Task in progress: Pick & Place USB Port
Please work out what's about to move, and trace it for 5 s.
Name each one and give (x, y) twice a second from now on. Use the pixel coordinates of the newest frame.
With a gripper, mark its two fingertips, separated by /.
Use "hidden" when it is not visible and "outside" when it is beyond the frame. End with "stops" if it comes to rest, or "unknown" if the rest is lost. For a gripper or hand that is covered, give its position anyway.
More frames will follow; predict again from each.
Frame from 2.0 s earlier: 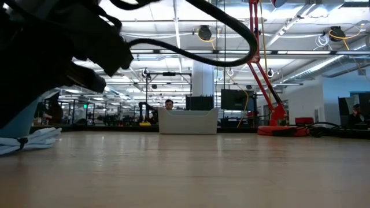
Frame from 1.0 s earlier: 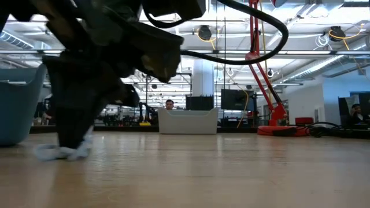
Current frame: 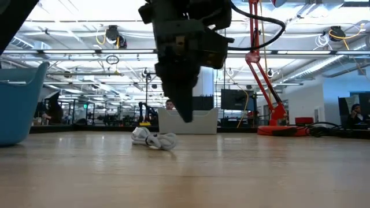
white coiled USB cable: (154, 139) (154, 139) (154, 139) (154, 139) (154, 139) (154, 139) (154, 139) (153, 139) (145, 123) (128, 46) (143, 21)
robot's left gripper: (186, 116)/(186, 116) (174, 5)/(174, 5) outside outside outside outside outside outside outside outside outside
robot's right gripper: outside outside outside outside/(154, 3) (147, 43)/(161, 58) (148, 96)/(166, 106) (142, 137)/(161, 142) (151, 145)/(159, 146) (143, 135)/(148, 136) (110, 45)/(113, 48) (147, 11)/(149, 13)

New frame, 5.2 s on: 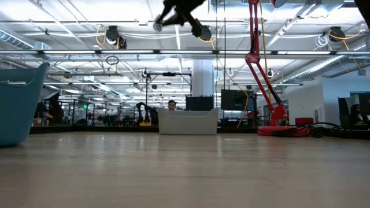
white coiled USB cable: (158, 24) (187, 55) (197, 68) (190, 80) (192, 94) (193, 99) (192, 108) hidden hidden hidden hidden
robot's right gripper: (158, 23)/(159, 25) (187, 52)/(188, 53) (196, 66)/(198, 66) (189, 77)/(190, 78) (191, 91)/(191, 91) (192, 94)/(192, 94) (194, 109)/(194, 109) (193, 111)/(193, 111) (194, 118)/(194, 117) (194, 117)/(194, 117) (192, 116)/(194, 114)

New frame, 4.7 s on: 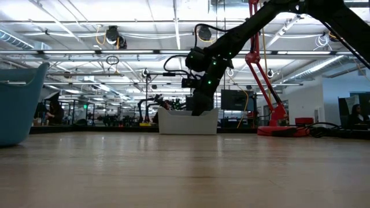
robot's left gripper: outside outside outside outside outside outside (58, 10)/(58, 10) (58, 11)/(58, 11) (58, 11)/(58, 11) (58, 11)/(58, 11) (55, 33)/(55, 33)
robot's right gripper: (193, 116)/(194, 116) (188, 106)/(190, 105) (182, 30)/(184, 32) outside outside outside (274, 18)/(274, 18) (288, 31)/(288, 31) (293, 54)/(293, 54) (291, 59)/(291, 59) (298, 57)/(298, 57)

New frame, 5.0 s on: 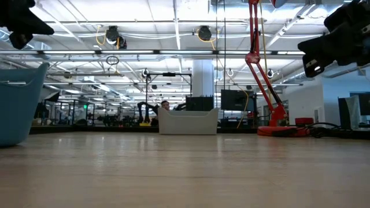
robot's left gripper: (55, 33)/(55, 33) (73, 15)/(73, 15) (75, 36)/(75, 36) (77, 42)/(77, 42) (87, 55)/(86, 54) stops

